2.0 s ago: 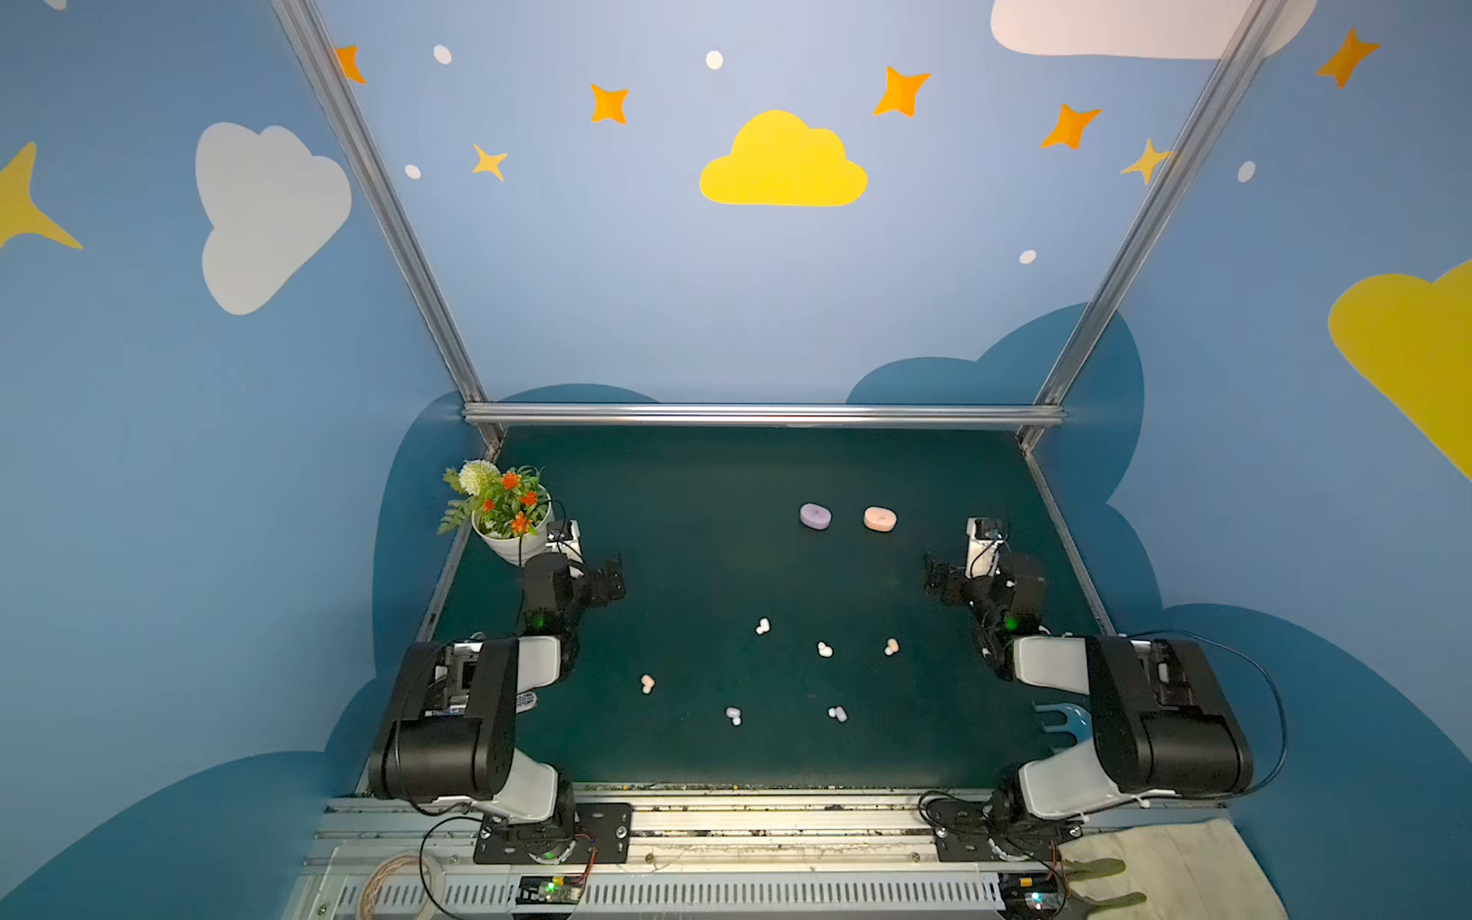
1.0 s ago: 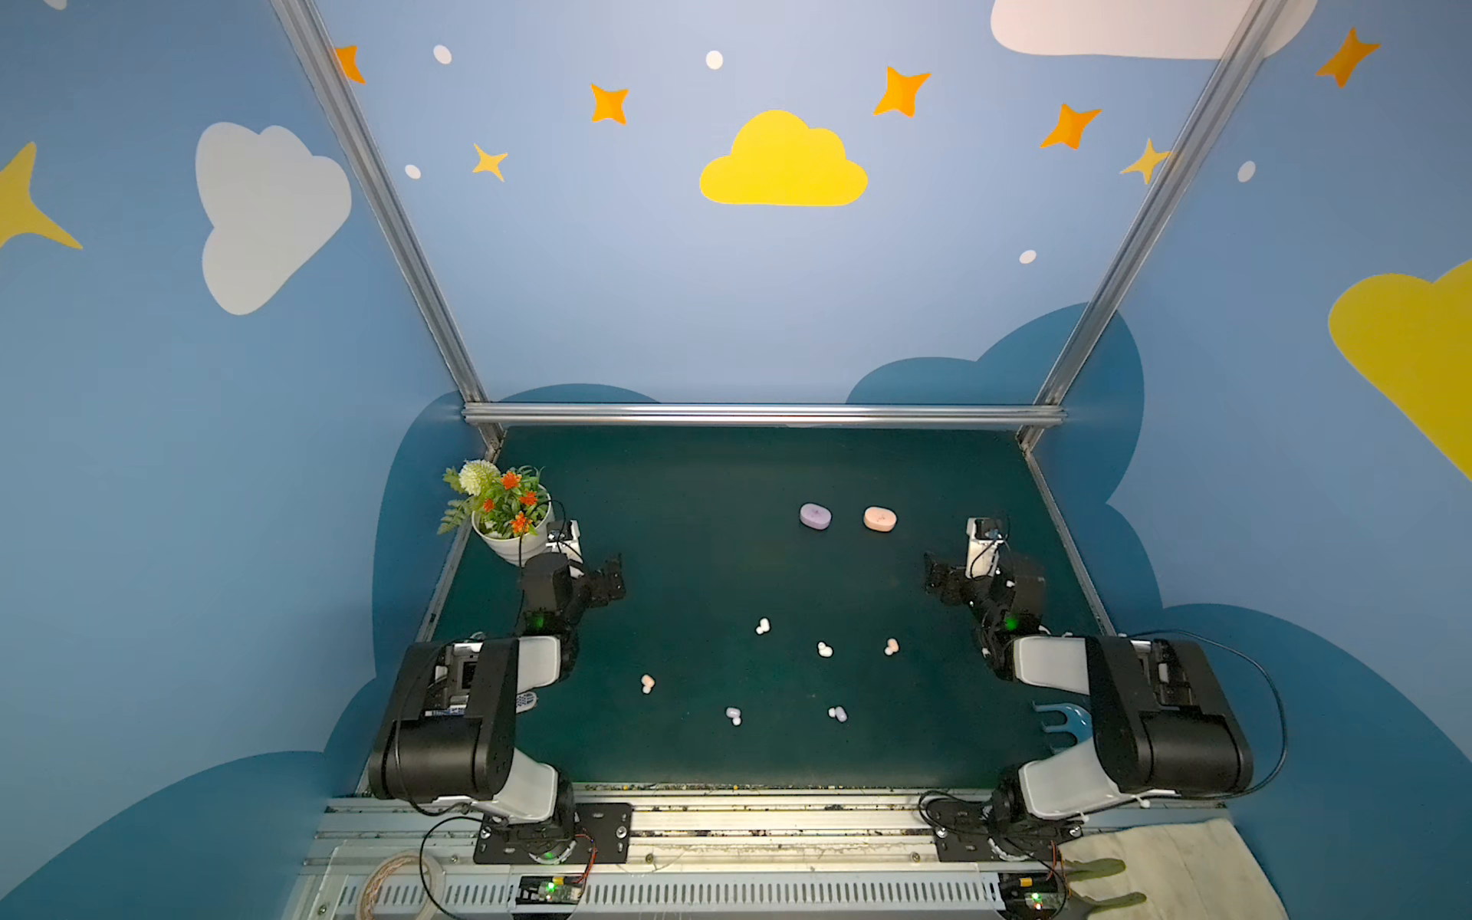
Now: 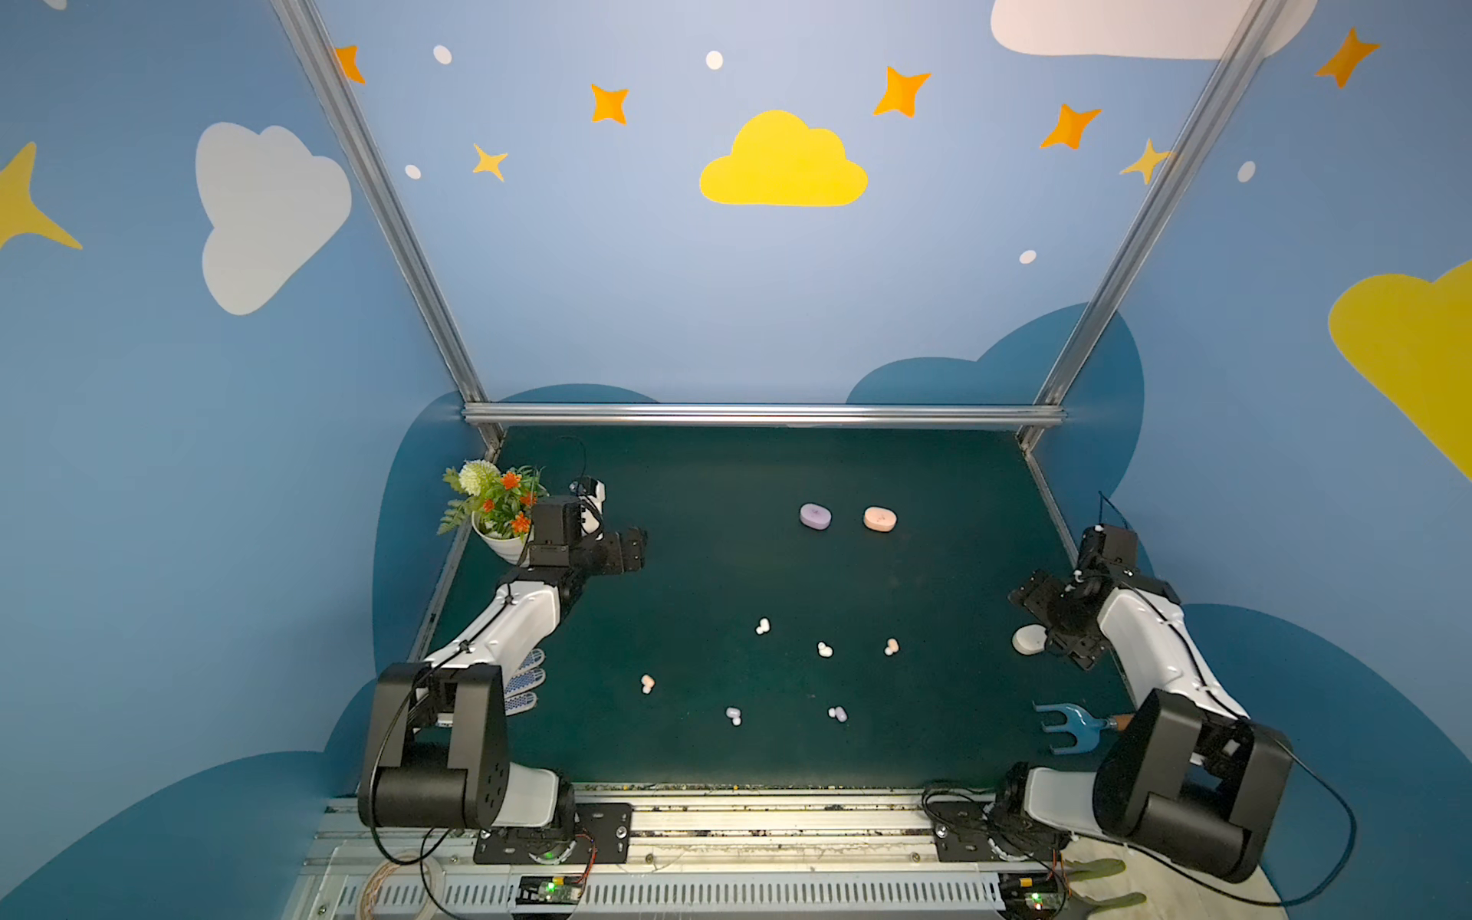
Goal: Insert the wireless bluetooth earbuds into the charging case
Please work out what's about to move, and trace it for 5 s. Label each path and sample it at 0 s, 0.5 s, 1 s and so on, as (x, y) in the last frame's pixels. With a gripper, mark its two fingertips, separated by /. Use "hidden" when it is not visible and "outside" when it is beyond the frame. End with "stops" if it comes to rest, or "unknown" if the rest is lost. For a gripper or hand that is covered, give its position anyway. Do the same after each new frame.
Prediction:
white charging case: (1030, 639) (1030, 639) (1030, 639) (1030, 639) (1029, 637) (1022, 618) (1020, 608) stops
right gripper: (1028, 621)/(1014, 596) (1040, 654)/(1004, 608) (1025, 657)/(983, 599) (1020, 652)/(975, 595) (1029, 659)/(988, 602) (1021, 636)/(978, 582) (1029, 613)/(985, 569) (1054, 600)/(1013, 568) (1045, 613)/(1005, 583) (1042, 616)/(1005, 586) (1031, 615)/(1003, 588)

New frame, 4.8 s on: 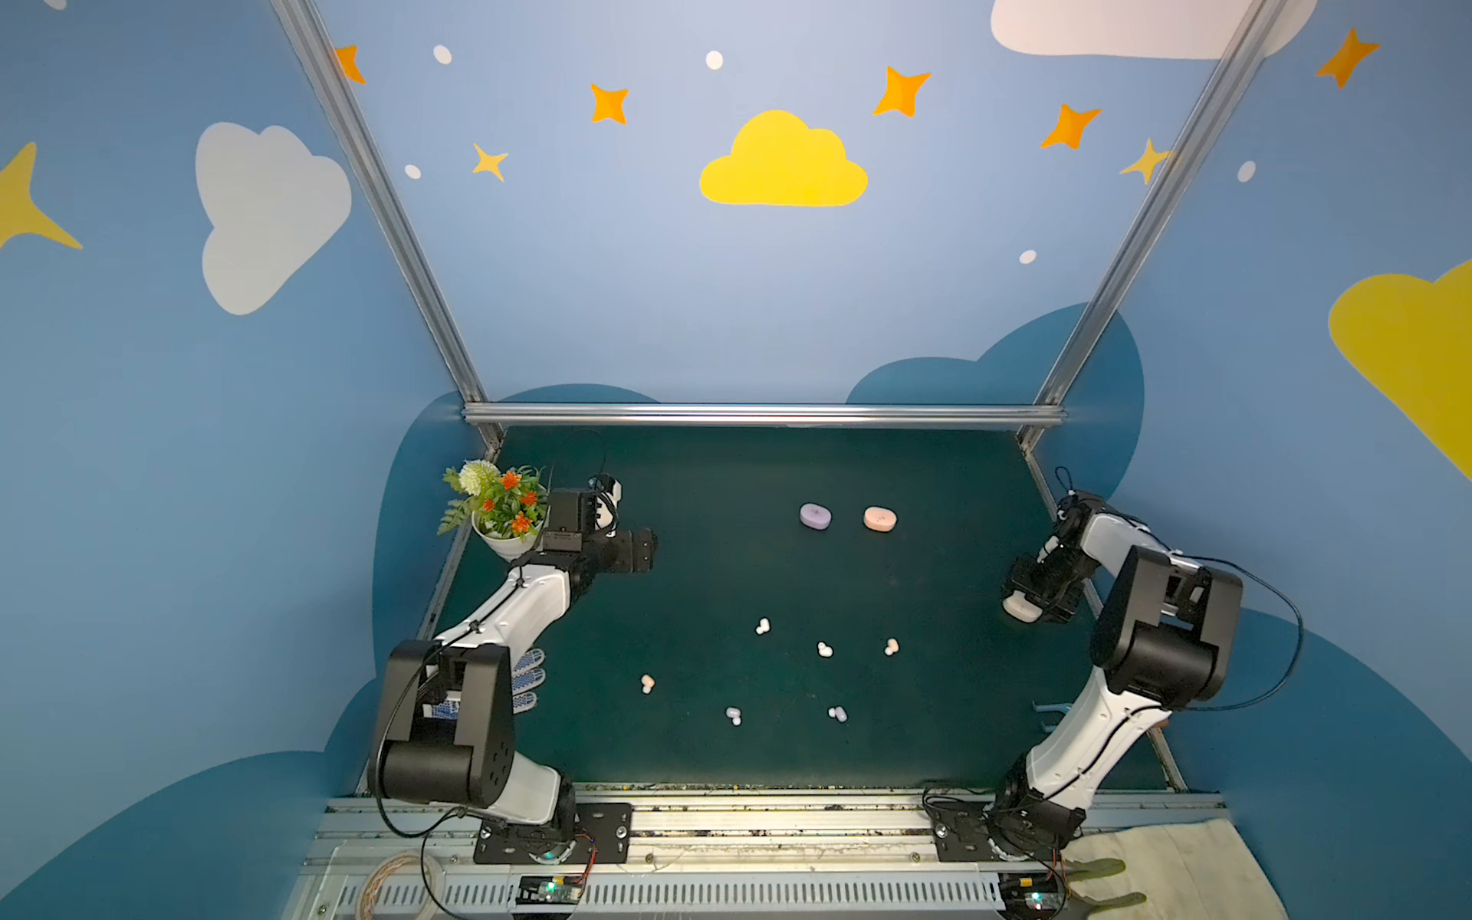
white charging case: (1021, 607) (1004, 603) (959, 595) (885, 584) (840, 581) (814, 589) stops
left gripper: (653, 563)/(655, 531) (662, 569)/(666, 537) (702, 592)/(712, 562) (770, 631)/(789, 604) (795, 649)/(816, 625) (797, 649)/(818, 626) (796, 638)/(817, 617) (797, 627)/(817, 609) (799, 618)/(815, 602) stops
right gripper: (1037, 616)/(1010, 589) (1019, 612)/(991, 586) (971, 604)/(944, 581) (893, 592)/(869, 572) (847, 588)/(826, 569) (823, 595)/(805, 575) (817, 598)/(799, 580) (817, 598)/(798, 580) (818, 598)/(798, 578) (826, 595)/(804, 573) (845, 591)/(824, 573)

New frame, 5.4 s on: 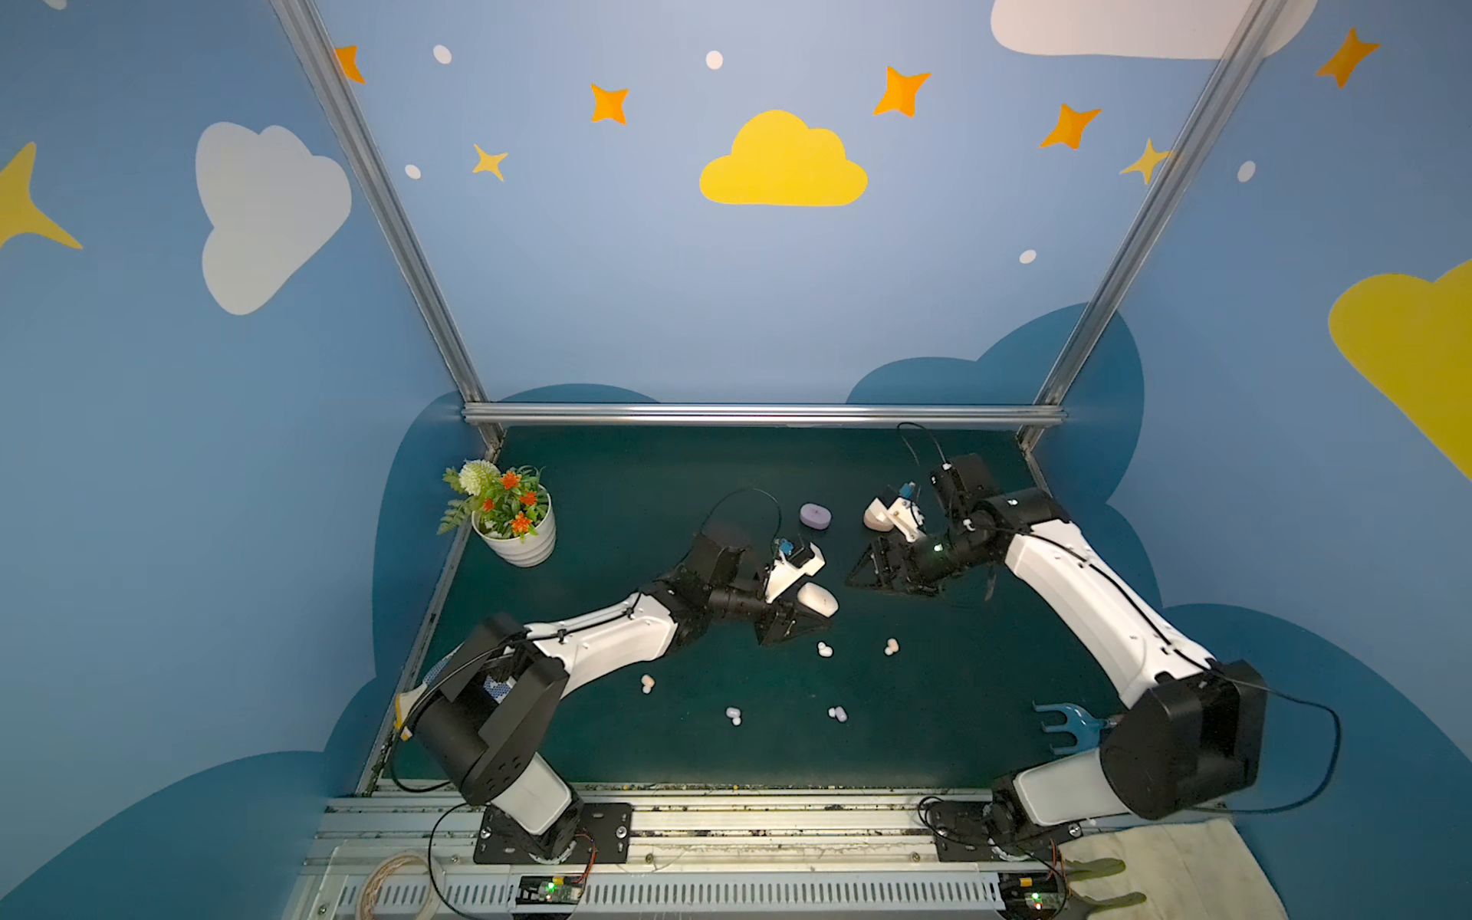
white charging case: (817, 598) (828, 596) (828, 598) (827, 601) (833, 603) (830, 597) (810, 584) (773, 569) (753, 562) stops
left gripper: (812, 619)/(828, 605) (828, 619)/(839, 605) (828, 621)/(839, 608) (825, 625)/(837, 611) (823, 632)/(837, 619) (822, 628)/(836, 615) (807, 619)/(820, 605) (776, 604)/(788, 591) (757, 598)/(769, 583) stops
right gripper: (865, 589)/(846, 577) (857, 621)/(842, 605) (844, 621)/(833, 607) (847, 616)/(835, 601) (859, 605)/(846, 584) (865, 602)/(851, 581) (871, 622)/(856, 606) (850, 652)/(836, 637) (824, 660)/(814, 645) (812, 651)/(799, 637) (805, 642)/(789, 629)

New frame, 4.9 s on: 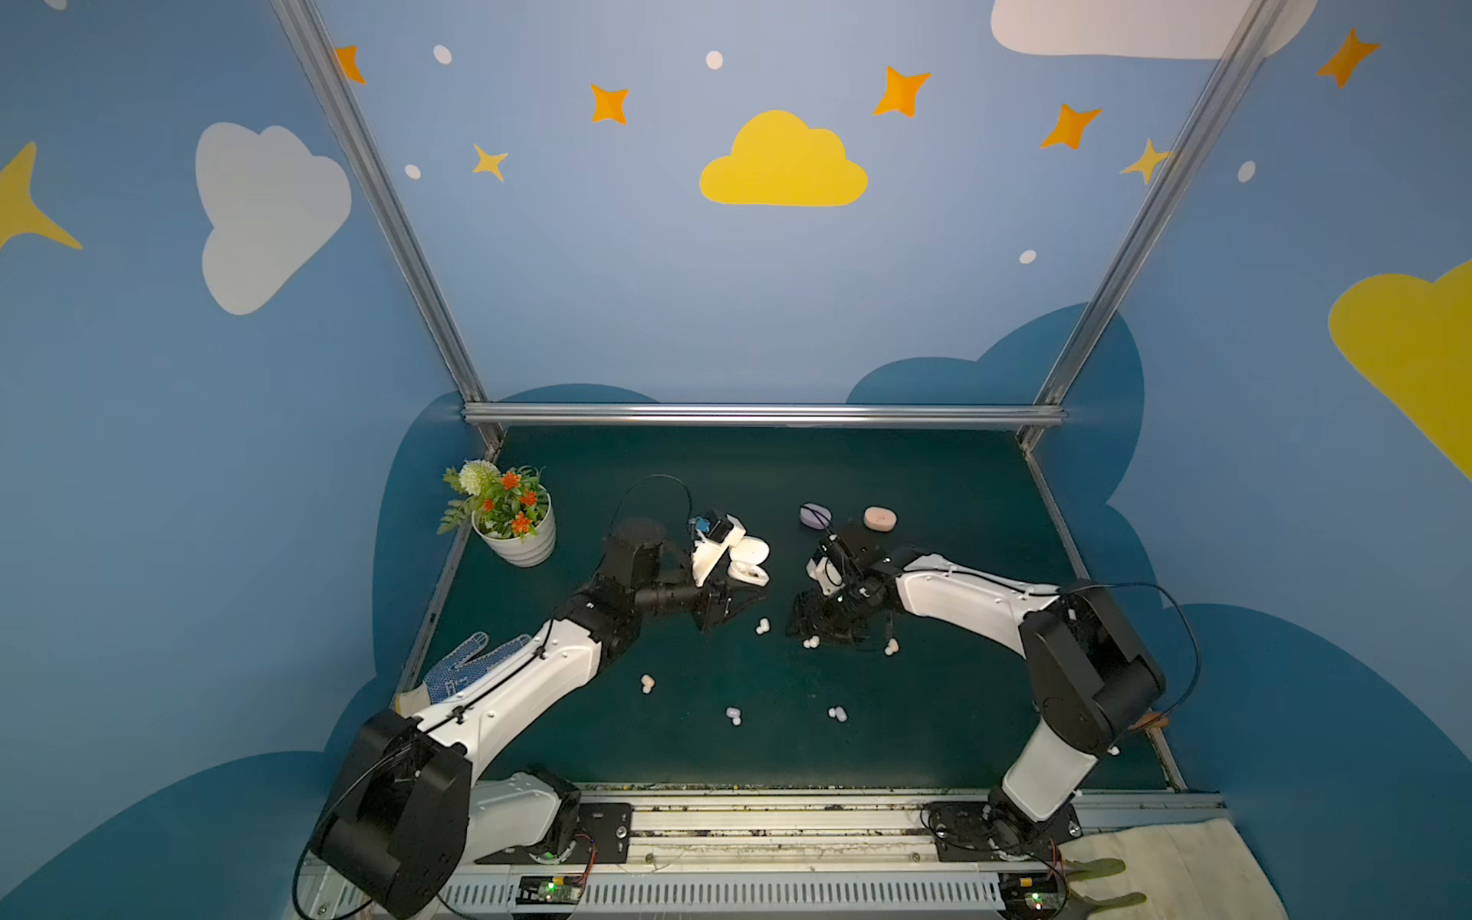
white charging case: (747, 561) (747, 563) (747, 561) (747, 561) (746, 559) (743, 559) (727, 550) (697, 542) stops
white earbud one: (812, 642) (812, 644) (810, 646) (802, 644) (795, 644) stops
left gripper: (752, 598)/(764, 582) (752, 598)/(764, 584) (752, 598)/(764, 582) (752, 598)/(764, 582) (750, 596)/(762, 580) (748, 596)/(759, 580) (736, 586)/(745, 570) (707, 577)/(714, 561) stops

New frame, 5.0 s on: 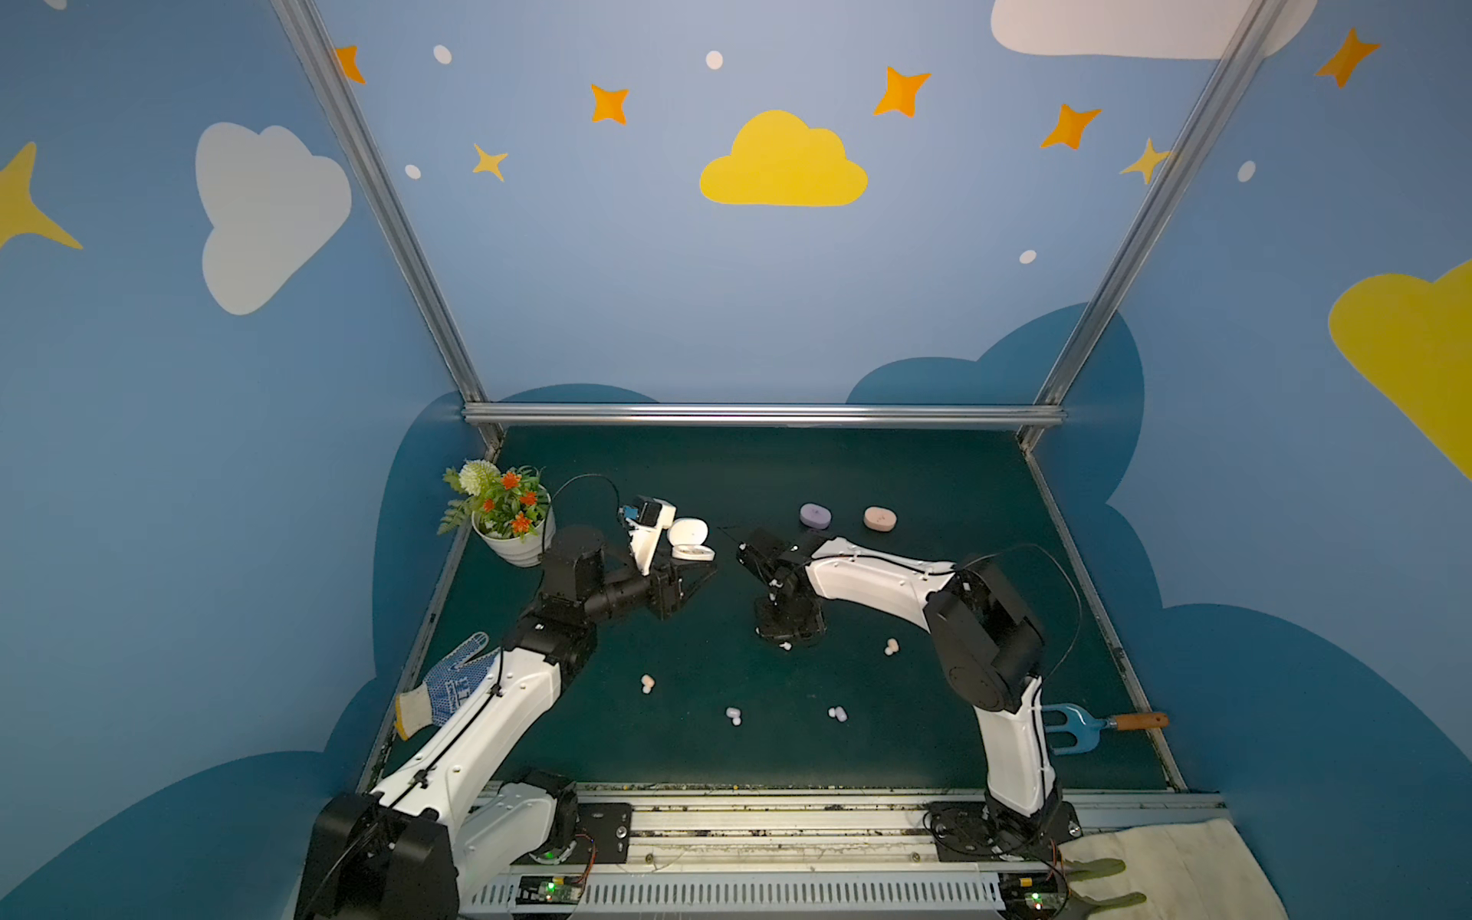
white charging case: (690, 540) (704, 548) (755, 562) (807, 556) (844, 567) (853, 570) (853, 570) (853, 569) (837, 560) (783, 539) (715, 515)
white earbud one: (784, 644) (801, 644) (840, 607) (874, 577) (870, 575) (867, 577) (864, 579) (862, 580) (844, 573) (791, 551) (725, 527)
left gripper: (702, 575)/(708, 559) (715, 582)/(722, 566) (761, 599)/(773, 583) (812, 591)/(823, 577) (845, 604)/(856, 590) (853, 607)/(865, 593) (853, 607)/(865, 593) (853, 606)/(865, 592) (840, 595)/(850, 581) (789, 573)/(798, 558) (725, 549)/(731, 533)
right gripper: (791, 644)/(775, 642) (808, 644)/(794, 641) (844, 610)/(834, 603) (876, 582)/(871, 572) (873, 580)/(870, 571) (869, 581)/(867, 572) (866, 583)/(864, 574) (863, 583)/(861, 572) (866, 586)/(863, 567) (845, 610)/(838, 592) (798, 638)/(787, 627)

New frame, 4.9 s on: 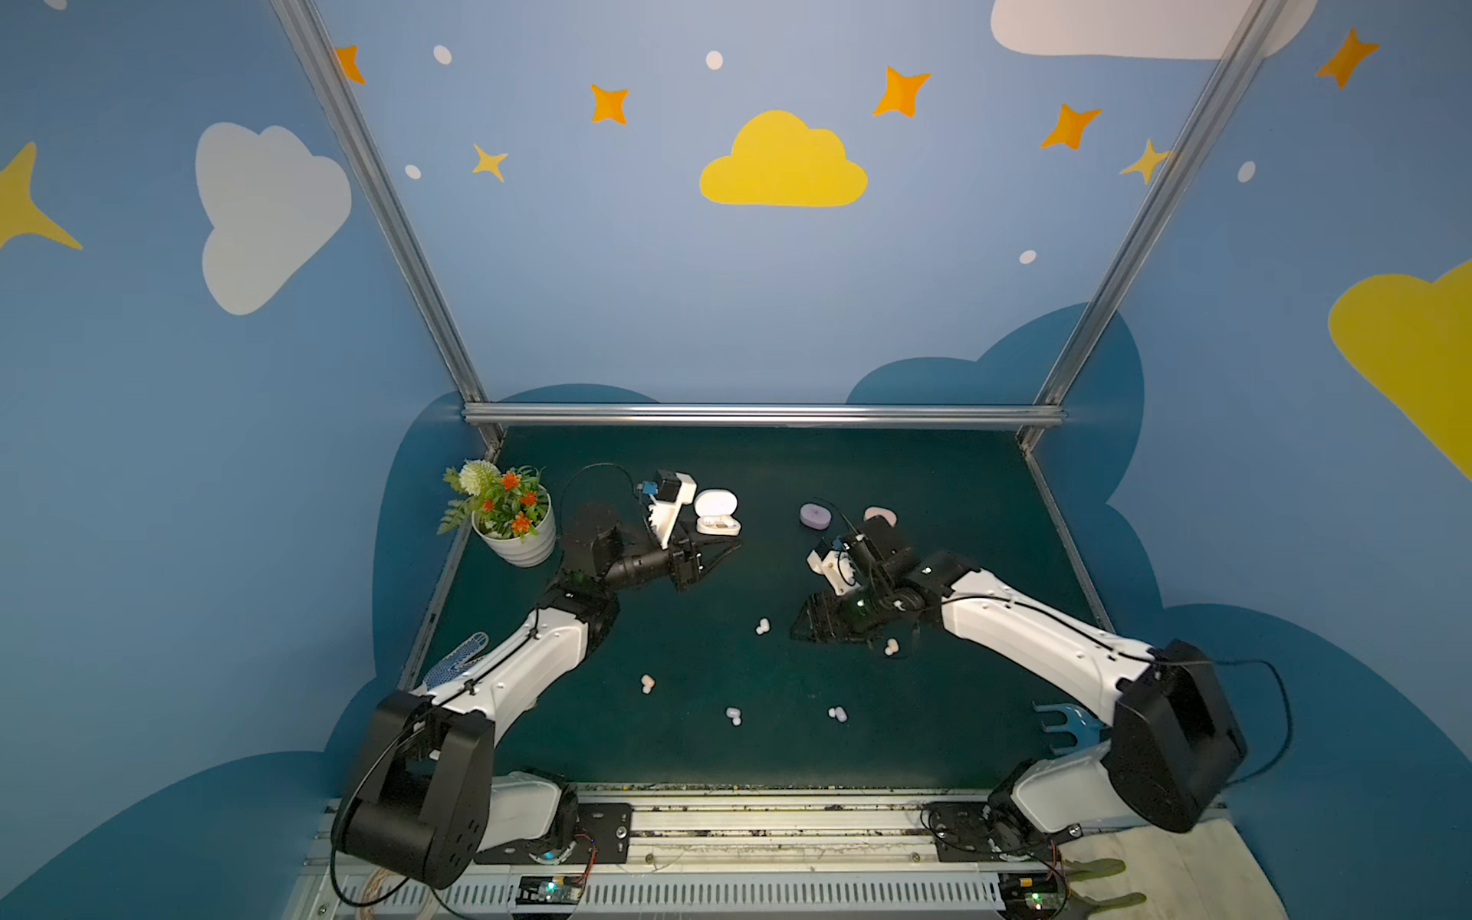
white charging case: (718, 513) (699, 527) (694, 533) (692, 531) (690, 531) (682, 527) stops
white earbud one: (727, 524) (710, 541) (706, 547) (704, 545) (702, 544) stops
left gripper: (727, 547)/(734, 531) (713, 562)/(717, 546) (708, 568)/(713, 552) (706, 566)/(711, 550) (704, 565)/(709, 549) stops
right gripper: (803, 639)/(791, 628) (770, 632)/(758, 621) (763, 632)/(747, 621) (756, 628)/(739, 618) (750, 620)/(731, 612) (751, 621)/(733, 614) (754, 626)/(735, 621) (753, 626)/(735, 622) (754, 626)/(738, 623) (757, 626)/(743, 623) (775, 616)/(761, 614)

